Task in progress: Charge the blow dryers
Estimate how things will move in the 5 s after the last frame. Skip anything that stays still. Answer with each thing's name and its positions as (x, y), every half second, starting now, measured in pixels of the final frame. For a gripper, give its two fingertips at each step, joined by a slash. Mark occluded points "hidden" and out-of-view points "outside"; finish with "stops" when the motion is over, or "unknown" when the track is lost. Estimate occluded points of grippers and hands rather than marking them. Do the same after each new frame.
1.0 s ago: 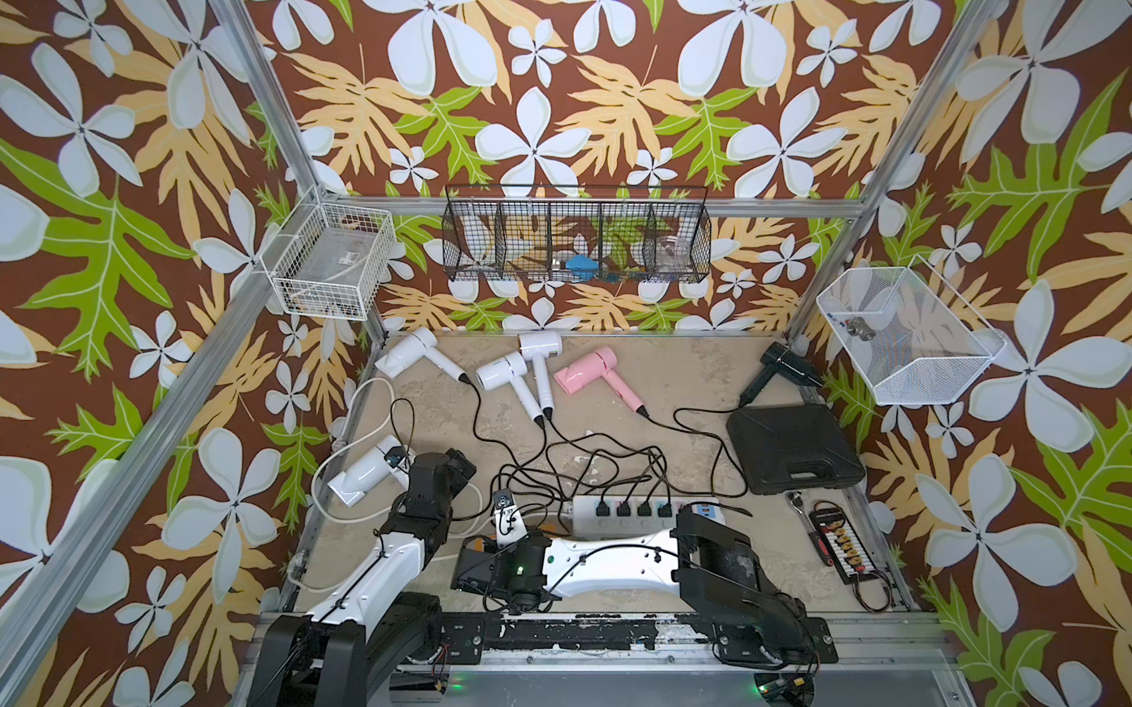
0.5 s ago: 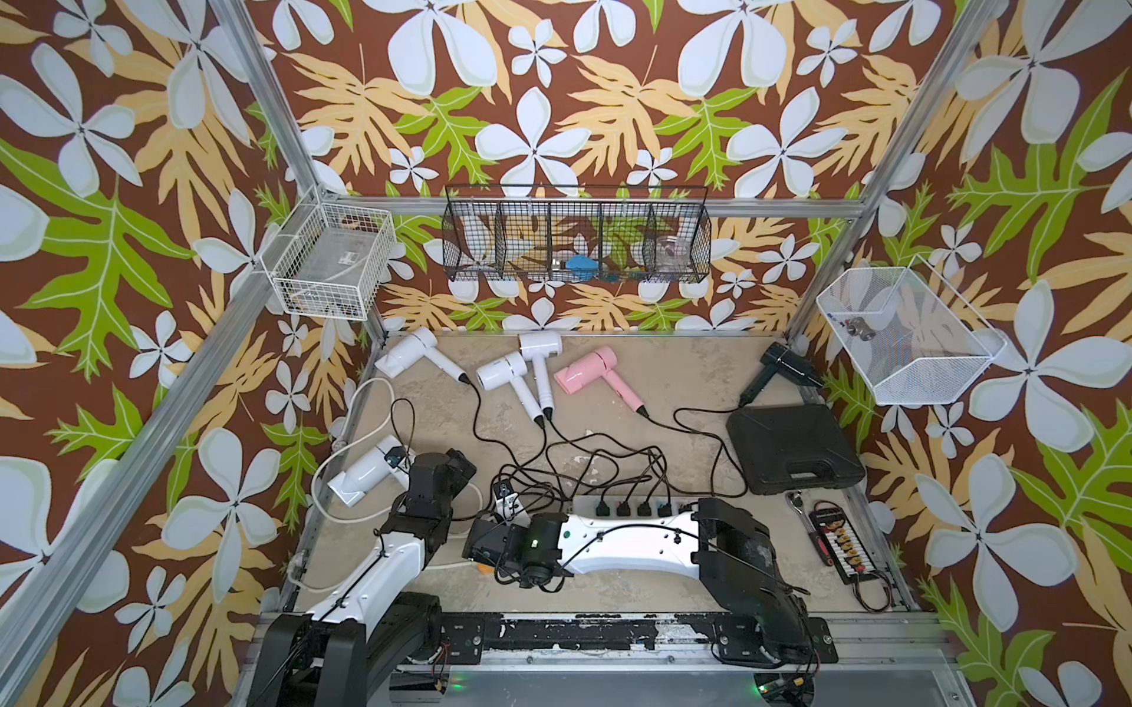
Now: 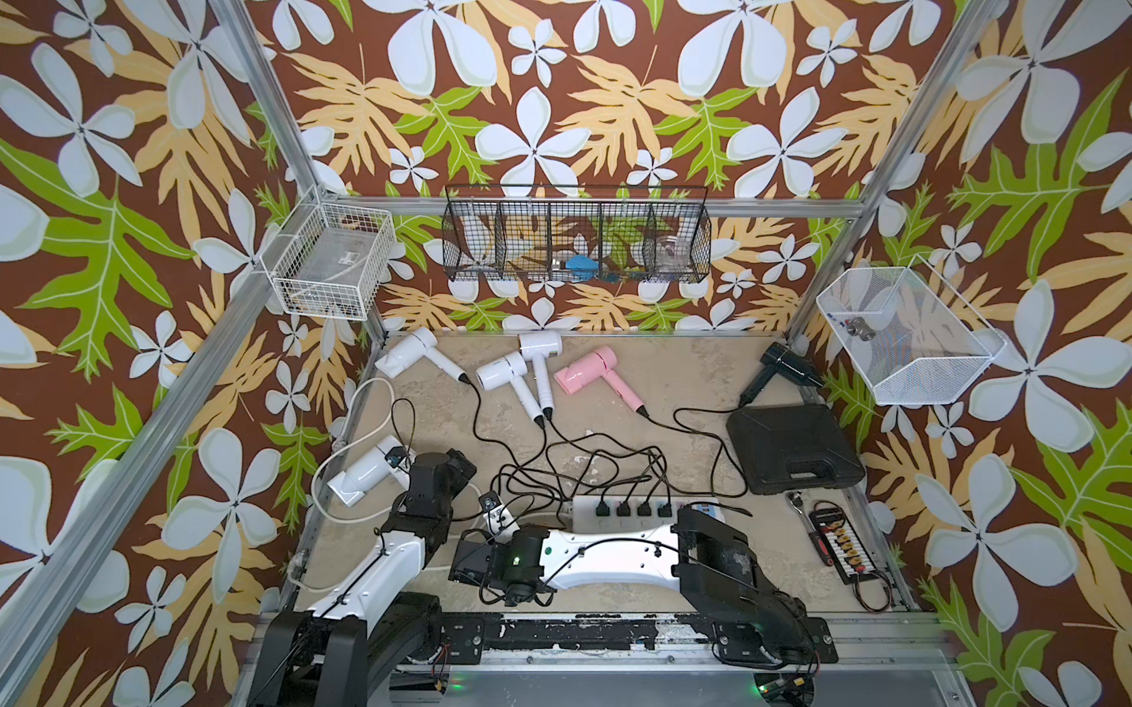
robot's left gripper: (430, 487)/(460, 455) (433, 487)/(463, 455) (437, 482)/(467, 453) (449, 474)/(480, 450) (471, 455)/(501, 444) (480, 450)/(513, 450) (451, 434)/(490, 424) (411, 446)/(456, 429) (414, 441)/(459, 430) (420, 436)/(465, 428) (425, 434)/(469, 428)
robot's right gripper: (516, 548)/(520, 545) (513, 552)/(524, 545) (501, 572)/(527, 553) (487, 607)/(516, 571) (527, 560)/(555, 518) (599, 470)/(639, 440) (702, 418)/(753, 412) (762, 435)/(809, 450) (748, 432)/(792, 447) (733, 427)/(780, 435) (732, 428)/(779, 436)

